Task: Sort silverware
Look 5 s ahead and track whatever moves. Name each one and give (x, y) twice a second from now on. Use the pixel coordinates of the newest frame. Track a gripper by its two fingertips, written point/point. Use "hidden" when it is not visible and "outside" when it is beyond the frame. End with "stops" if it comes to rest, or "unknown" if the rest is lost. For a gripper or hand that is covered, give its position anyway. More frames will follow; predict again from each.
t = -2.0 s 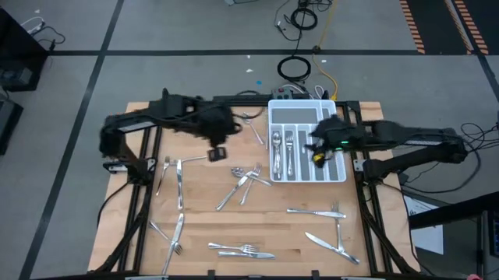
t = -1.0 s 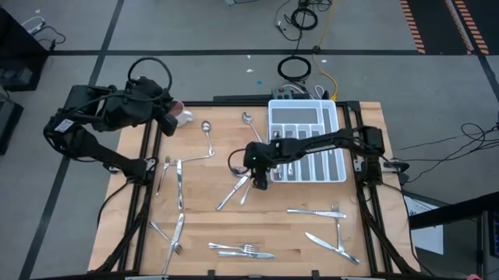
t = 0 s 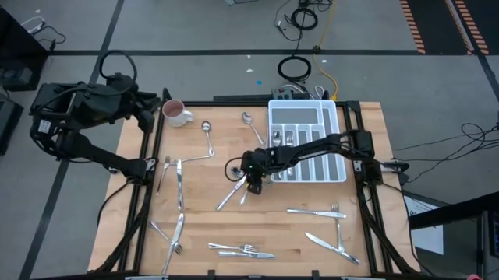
silver spoon: (250, 177) (251, 177) (240, 173) (256, 145) (276, 149) (279, 155) stops
robot's left gripper: (157, 96)/(160, 99) (158, 97)/(161, 101) (158, 97)/(161, 101) (157, 97)/(160, 101) (156, 98)/(159, 101) (161, 97)/(164, 101) (165, 97)/(168, 101) (165, 97)/(169, 100) (179, 96)/(183, 98) (200, 113)/(204, 114) (203, 129)/(207, 128)
robot's right gripper: (246, 180)/(249, 172) (250, 176)/(250, 176) (240, 175)/(240, 175) (247, 133)/(247, 133) (277, 133)/(277, 133) (279, 141)/(279, 141) (275, 148)/(275, 148) (275, 150)/(277, 149) (272, 141)/(279, 140) (287, 125)/(294, 123) (295, 124)/(301, 121)

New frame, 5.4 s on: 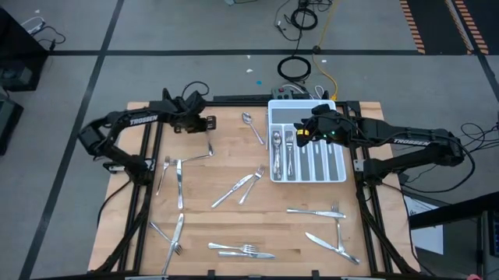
silver spoon: (208, 138) (208, 138) (209, 138) (209, 137) (223, 132) (239, 126) (241, 134) (225, 116) (221, 112) (218, 108) (222, 107)
robot's left gripper: (203, 130)/(206, 130) (206, 137)/(209, 136) (206, 135)/(210, 135) (208, 135)/(208, 135) (224, 130)/(224, 130) (244, 123)/(244, 123) (241, 134)/(241, 134) (227, 110)/(227, 110) (222, 109)/(222, 109) (221, 107)/(221, 107) (226, 106)/(226, 106)
robot's right gripper: (294, 124)/(301, 121) (294, 124)/(301, 120) (293, 124)/(300, 120) (293, 124)/(300, 120) (294, 125)/(300, 118) (285, 124)/(289, 117) (283, 128)/(287, 120) (274, 116)/(280, 111) (251, 101)/(256, 100) (251, 99)/(255, 103) (246, 104)/(250, 109)

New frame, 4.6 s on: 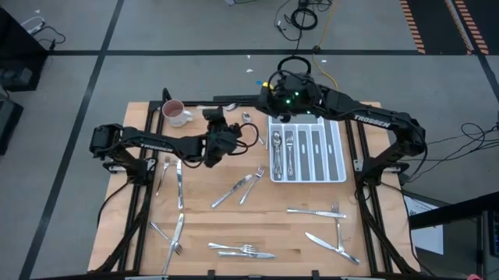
silver spoon: (218, 107) (223, 107) (225, 108) (225, 108) (223, 107) (220, 107) (226, 108) (258, 128) (284, 145) (294, 151) (287, 150)
robot's left gripper: (222, 106)/(222, 106) (227, 107)/(227, 107) (229, 107)/(229, 107) (229, 107)/(229, 107) (231, 108)/(231, 109) (232, 107)/(233, 111) (229, 109)/(232, 114) (201, 99)/(208, 104) (181, 96)/(189, 101) (190, 115)/(194, 121) (191, 118)/(195, 123)
robot's right gripper: (251, 102)/(255, 106) (244, 105)/(248, 109) (240, 106)/(244, 110) (242, 107)/(243, 108) (242, 109)/(242, 109) (242, 108)/(242, 108) (243, 105)/(243, 105) (267, 121)/(267, 121) (297, 130)/(297, 130) (304, 130)/(304, 130) (292, 131)/(292, 131)

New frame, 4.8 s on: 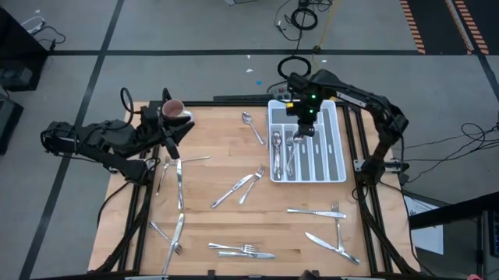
silver spoon: (293, 152) (278, 149) (280, 151) (279, 152) (278, 152) (277, 152) (277, 152) (278, 152) (283, 152) stops
robot's right gripper: (299, 133)/(299, 133) (283, 128)/(283, 128) (284, 130)/(284, 130) (279, 128)/(279, 128) (278, 127)/(278, 126) (278, 124)/(278, 120) (254, 123)/(254, 123) (266, 133)/(266, 133) (275, 136)/(275, 136) (273, 134)/(273, 134) (272, 139)/(272, 139)

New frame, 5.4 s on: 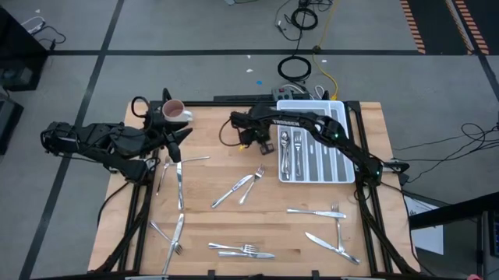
robot's left gripper: (189, 123)/(193, 129) (189, 123)/(193, 128) (188, 123)/(193, 129) (188, 122)/(192, 128) (187, 123)/(192, 128) (185, 114)/(190, 118) (242, 101)/(245, 105) (263, 119)/(266, 119) (263, 112)/(267, 114) (261, 112)/(261, 112) (254, 120)/(254, 120)
robot's right gripper: (264, 138)/(264, 138) (255, 133)/(255, 133) (264, 131)/(264, 131) (268, 131)/(268, 131) (266, 138)/(266, 138) (267, 134)/(267, 134) (298, 102)/(298, 102) (323, 101)/(323, 101) (314, 106)/(314, 106) stops

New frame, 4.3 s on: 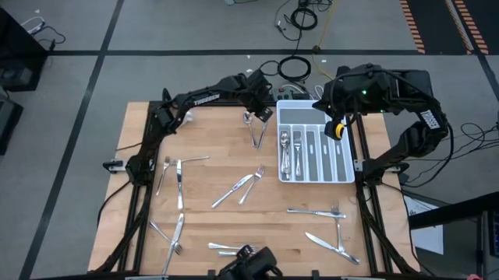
robot's left gripper: (262, 112)/(264, 114) (254, 119)/(253, 119) (264, 126)/(264, 126) (268, 124)/(268, 124) (264, 119)/(264, 119) (258, 121)/(258, 121) (254, 125)/(254, 125) (251, 123)/(251, 123) (194, 85)/(194, 85) (171, 91)/(171, 91) (171, 90)/(171, 91)
robot's right gripper: (314, 106)/(314, 106) (314, 106)/(314, 106) (314, 106)/(314, 106) (314, 106)/(314, 106) (313, 111)/(313, 111) (313, 111)/(313, 111) (313, 111)/(313, 111) (308, 109)/(308, 109) (264, 132)/(264, 132) (261, 127)/(261, 127) (274, 135)/(274, 135)

